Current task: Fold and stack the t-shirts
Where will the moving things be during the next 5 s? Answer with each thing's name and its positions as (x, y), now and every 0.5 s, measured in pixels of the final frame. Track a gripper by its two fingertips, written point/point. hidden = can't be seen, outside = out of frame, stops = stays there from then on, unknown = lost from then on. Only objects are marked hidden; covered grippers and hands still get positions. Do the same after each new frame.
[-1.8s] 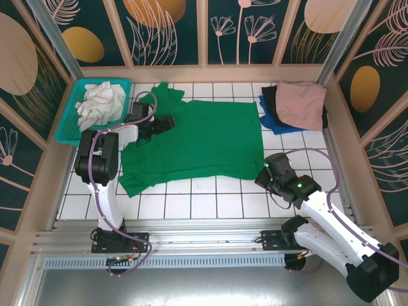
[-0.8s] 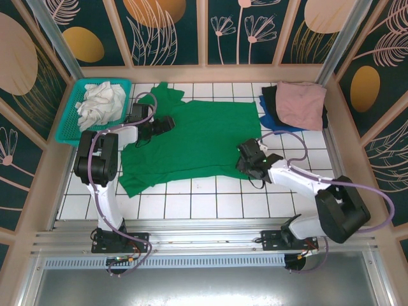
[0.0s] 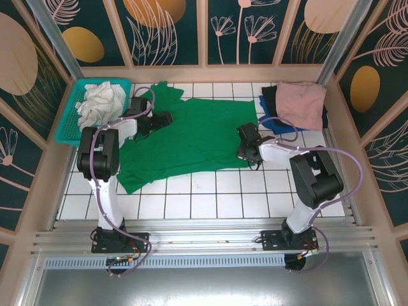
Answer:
robot's left gripper: (152, 128)/(168, 120) (152, 127)/(167, 120) (152, 127)/(167, 119) (152, 127)/(167, 119) (145, 134)/(162, 126) (137, 168)/(156, 160) (150, 179)/(159, 176) (151, 179)/(161, 176) (160, 175)/(161, 175) (175, 188)/(175, 188) (163, 182)/(176, 176)
robot's right gripper: (248, 155)/(248, 155) (249, 158)/(251, 159) (254, 169)/(255, 170) (247, 180)/(249, 181) (241, 160)/(249, 163) (238, 134)/(244, 136) (240, 131)/(252, 134) (240, 153)/(252, 156) (240, 153)/(252, 157) (244, 160)/(257, 165) (251, 165)/(261, 170)

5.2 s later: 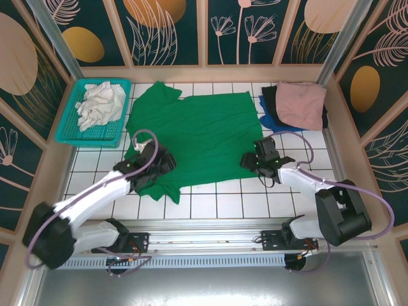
robot's left gripper: (156, 167)/(170, 161) (155, 141)/(167, 136) (146, 161)/(164, 154) (148, 175)/(169, 168) (146, 212)/(164, 207) (151, 217)/(158, 215) (158, 208)/(158, 208) (154, 191)/(154, 191) (139, 164)/(139, 164) (143, 154)/(143, 154) (139, 147)/(139, 147)
robot's right gripper: (245, 161)/(256, 166) (248, 160)/(258, 165) (254, 161)/(265, 167) (253, 167)/(263, 174) (253, 177)/(264, 183) (255, 178)/(264, 184) (258, 180)/(264, 184) (263, 179)/(263, 179) (270, 166)/(270, 166) (264, 155)/(264, 155) (259, 136)/(259, 136)

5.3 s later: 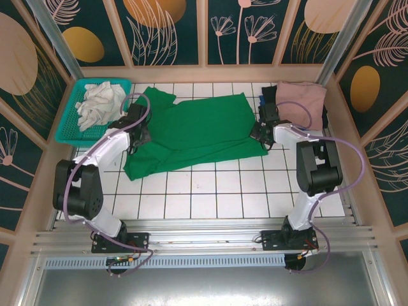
green t-shirt: (189, 130) (189, 130) (189, 129) (189, 130) (192, 133) (198, 139) stops
robot's left gripper: (138, 139)/(138, 139) (136, 134)/(136, 134) (137, 135)/(142, 133) (133, 147)/(150, 142) (141, 171)/(150, 168) (135, 171)/(138, 170) (131, 160)/(144, 155) (141, 142)/(154, 138) (144, 138)/(152, 135) (147, 135)/(147, 135) (138, 126)/(138, 126)
robot's right gripper: (258, 136)/(258, 136) (258, 133)/(258, 133) (256, 135)/(256, 135) (243, 137)/(249, 139) (247, 152)/(251, 154) (255, 168)/(260, 171) (261, 154)/(267, 157) (261, 151)/(267, 154) (262, 152)/(266, 154) (265, 153)/(265, 153) (268, 147)/(268, 147)

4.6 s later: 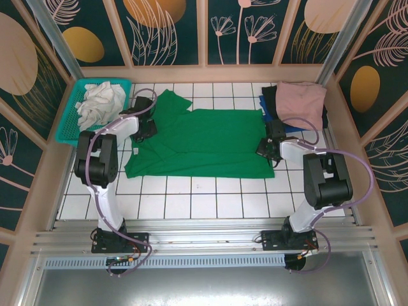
robot's left gripper: (146, 134)/(146, 134) (136, 129)/(136, 129) (118, 140)/(118, 140) (126, 153)/(126, 153) (134, 137)/(134, 137) (133, 133)/(143, 131) (156, 147)/(165, 146) (160, 160)/(170, 159) (159, 162)/(170, 161) (166, 157)/(166, 157) (158, 153)/(169, 151)
robot's right gripper: (265, 152)/(265, 152) (270, 148)/(270, 148) (273, 156)/(273, 156) (269, 159)/(269, 159) (264, 154)/(264, 154) (263, 149)/(269, 151) (251, 155)/(258, 158) (254, 160)/(260, 162) stops

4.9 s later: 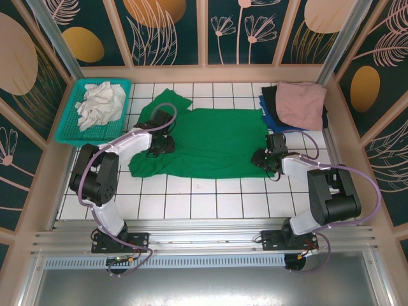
robot's left gripper: (162, 149)/(170, 148) (139, 168)/(152, 164) (133, 174)/(133, 174) (126, 173)/(126, 173) (122, 178)/(127, 174) (159, 164)/(165, 162) (167, 159)/(167, 159) (176, 144)/(176, 144) (174, 135)/(182, 135) (157, 155)/(168, 153) (142, 172)/(152, 168)
robot's right gripper: (255, 159)/(261, 162) (252, 156)/(258, 159) (252, 160)/(258, 163) (253, 160)/(258, 163) (253, 160)/(259, 163) (253, 159)/(259, 163) (253, 159)/(259, 162) (253, 158)/(258, 161) (253, 158)/(259, 161) (250, 160)/(256, 163) (256, 164)/(267, 171)

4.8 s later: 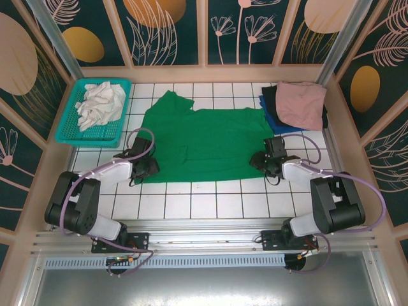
green t-shirt: (201, 143) (202, 144) (203, 145) (203, 147) (202, 150) (201, 153) (201, 153) (201, 152) (201, 150) (201, 147) (202, 147)
robot's left gripper: (143, 172)/(153, 168) (136, 175)/(147, 171) (156, 107)/(168, 104) (163, 108)/(175, 105) (152, 123)/(164, 120) (151, 103)/(165, 100) (147, 109)/(158, 106) (154, 107)/(155, 107) (158, 102)/(158, 102) (152, 90)/(152, 90) (145, 105)/(145, 105)
robot's right gripper: (254, 162)/(263, 167) (260, 168)/(272, 176) (249, 126)/(260, 131) (228, 132)/(238, 136) (224, 148)/(235, 151) (241, 129)/(252, 134) (247, 125)/(258, 128) (251, 121)/(261, 124) (256, 121)/(258, 121) (260, 117)/(260, 117) (264, 115)/(264, 115)

